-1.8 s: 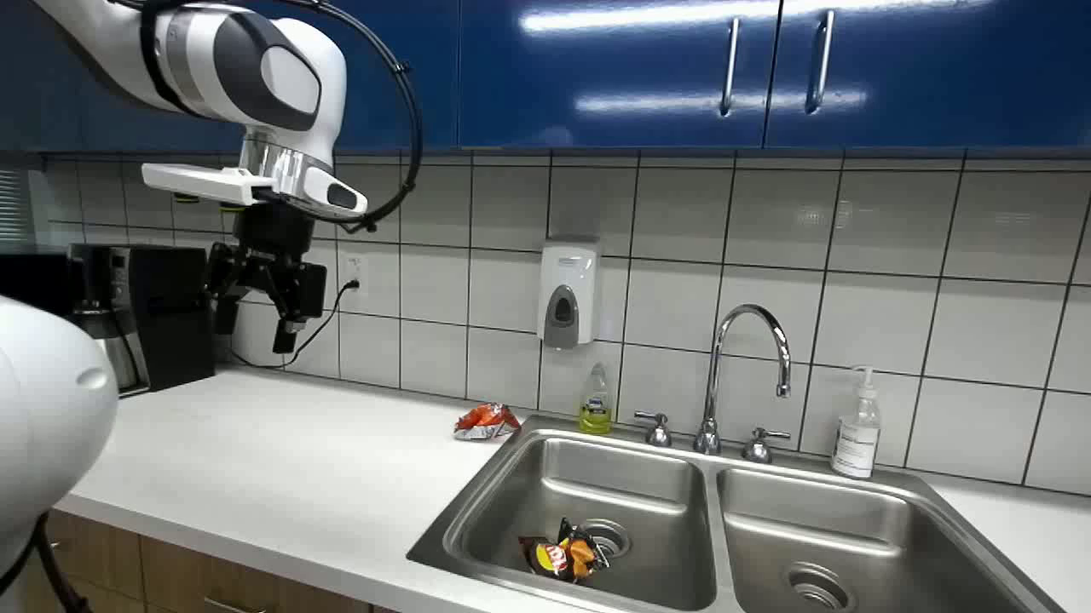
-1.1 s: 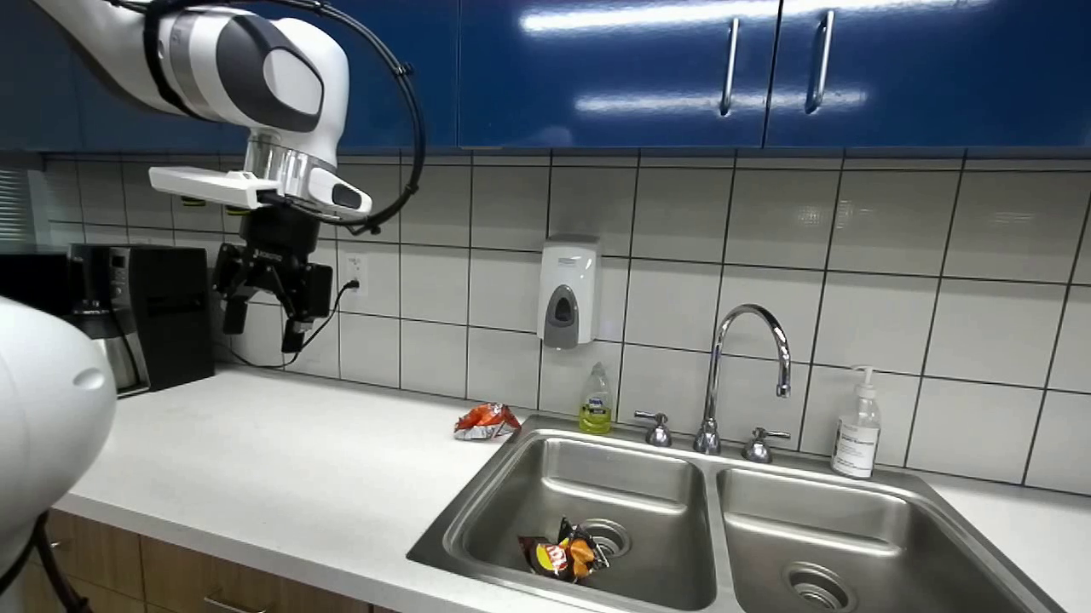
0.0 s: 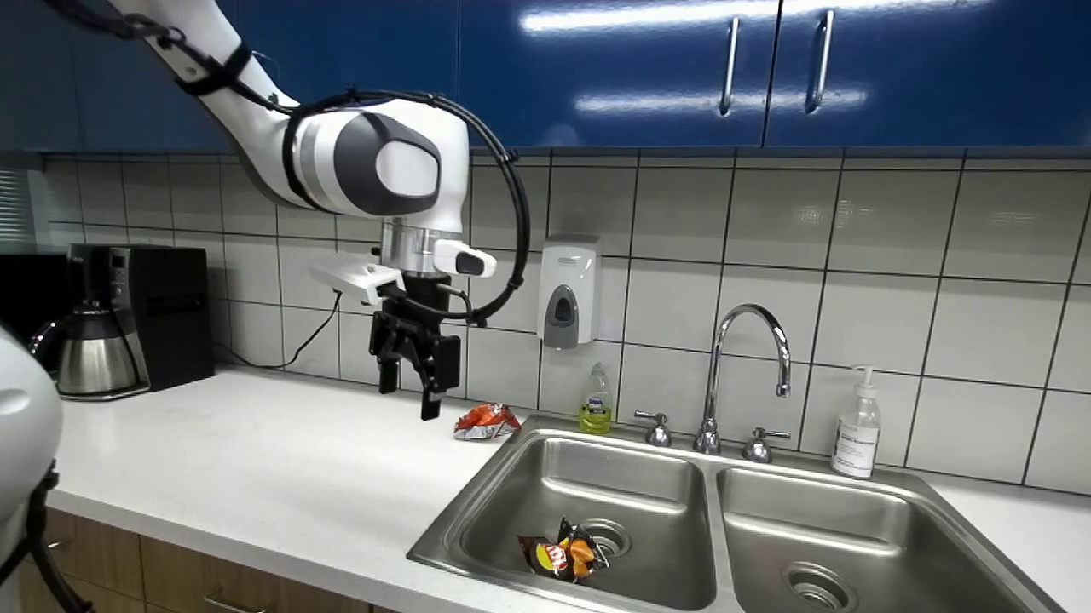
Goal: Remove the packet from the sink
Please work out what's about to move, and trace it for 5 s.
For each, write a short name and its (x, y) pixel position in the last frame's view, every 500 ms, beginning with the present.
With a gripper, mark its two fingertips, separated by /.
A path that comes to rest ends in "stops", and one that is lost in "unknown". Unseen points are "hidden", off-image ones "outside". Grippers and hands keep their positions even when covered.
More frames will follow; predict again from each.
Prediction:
gripper: (430, 416)/(387, 393) (500, 446)/(461, 421) (559, 466)/(520, 442) (580, 498)/(542, 475) (578, 529)/(541, 505) (584, 539)/(548, 516) (586, 553)/(551, 530) (582, 558)/(554, 538) (570, 555)/(561, 549) (565, 549)/(564, 548) (564, 548)/(563, 548)

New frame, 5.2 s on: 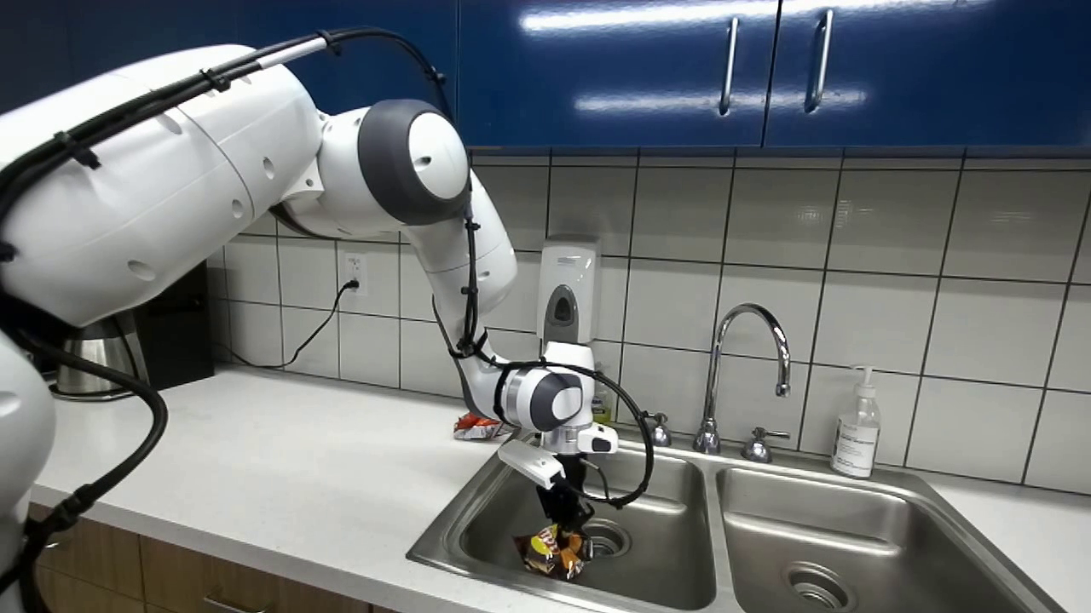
brown chip packet: (552, 552) (549, 535) (545, 502) (530, 472) (480, 464) (431, 456) (394, 456) (377, 468) (360, 480) (351, 487) (350, 488)
gripper: (563, 548)/(562, 547) (559, 534)/(559, 534) (558, 498)/(557, 498) (546, 462)/(546, 462) (520, 440)/(520, 439) (459, 439)/(459, 439) (387, 451)/(387, 450) (363, 478)/(362, 478) (369, 478)/(358, 477) (383, 456)/(347, 453) (388, 432)/(345, 428)

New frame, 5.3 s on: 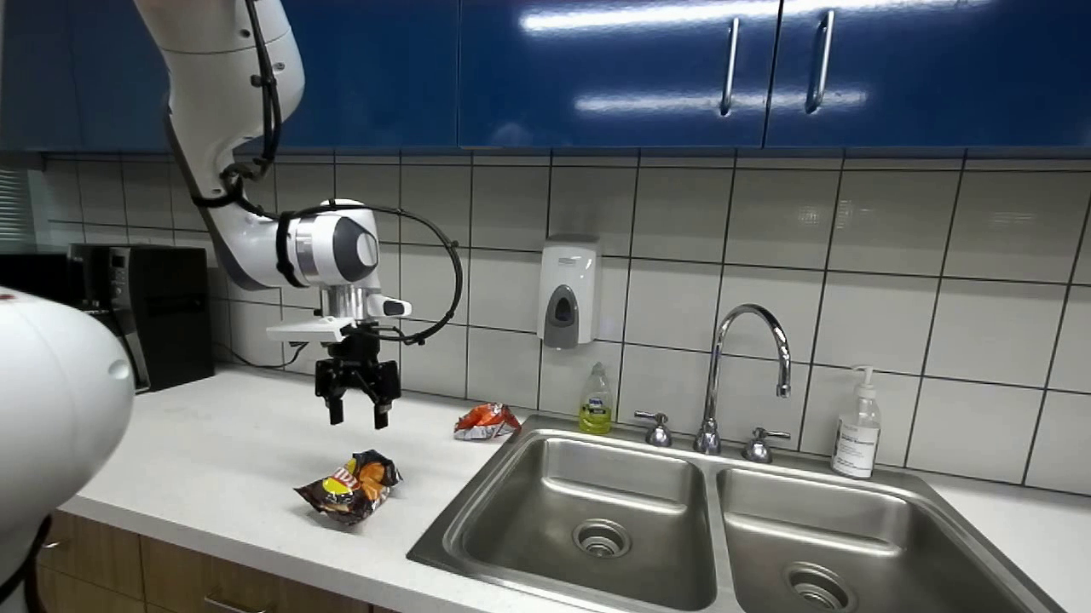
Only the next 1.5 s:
gripper: (382, 427)/(339, 424) (350, 416)/(305, 415) (317, 410)/(270, 407) (314, 410)/(266, 407)

